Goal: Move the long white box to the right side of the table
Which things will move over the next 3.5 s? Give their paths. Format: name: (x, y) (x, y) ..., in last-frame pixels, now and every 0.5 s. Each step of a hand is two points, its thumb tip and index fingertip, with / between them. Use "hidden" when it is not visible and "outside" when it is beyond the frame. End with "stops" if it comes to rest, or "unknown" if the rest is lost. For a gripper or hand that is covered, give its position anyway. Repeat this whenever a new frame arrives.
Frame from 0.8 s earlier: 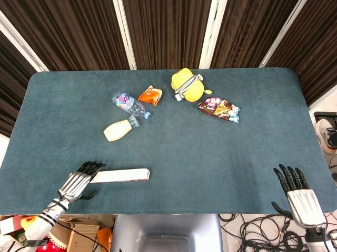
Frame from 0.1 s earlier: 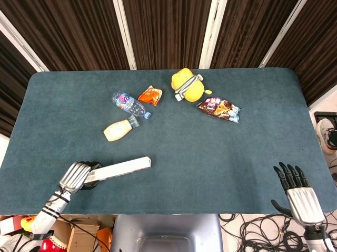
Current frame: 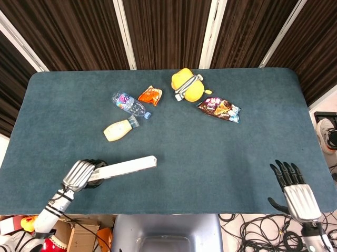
long white box: (121, 169) (148, 162) (155, 157) (159, 160) (195, 155) (221, 151) (227, 151) (226, 152)
left robot hand: (102, 181)/(107, 164) (128, 172)/(134, 154) (135, 167)/(139, 151) (138, 170)/(143, 153) (101, 166)/(103, 140) (76, 166)/(77, 134) (66, 175)/(66, 143) (56, 186)/(53, 154)
right robot hand: (269, 198)/(270, 164) (221, 173)/(213, 139) (185, 169)/(176, 135) (179, 164)/(175, 149) (217, 163)/(216, 147) (246, 164)/(247, 144) (260, 173)/(263, 143) (269, 178)/(270, 147)

